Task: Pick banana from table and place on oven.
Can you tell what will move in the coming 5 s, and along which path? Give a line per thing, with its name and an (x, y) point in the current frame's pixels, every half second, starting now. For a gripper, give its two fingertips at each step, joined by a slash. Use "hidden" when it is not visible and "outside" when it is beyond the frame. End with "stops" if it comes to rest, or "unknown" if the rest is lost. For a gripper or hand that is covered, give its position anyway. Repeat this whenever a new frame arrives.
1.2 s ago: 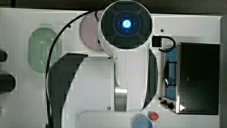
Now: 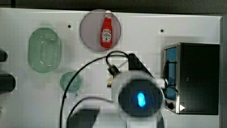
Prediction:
yellow peeled toy banana: (117, 79) (117, 79) (117, 79) (117, 79) (115, 78) (113, 78) (111, 78) (119, 81) (148, 83) hidden hidden
gripper: (130, 92)/(115, 74) (125, 89)/(115, 75) (128, 83)/(118, 70) (127, 84)/(118, 73) (121, 81)/(117, 76) (121, 78)/(118, 74) (121, 73)/(117, 68) (129, 83)/(124, 76) (161, 85)/(156, 78) (192, 81)/(187, 75) (209, 90)/(203, 85)

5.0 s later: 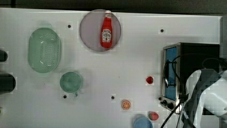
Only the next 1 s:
gripper: (209, 90)/(202, 85) (211, 87)/(195, 77) (207, 79)/(189, 69)

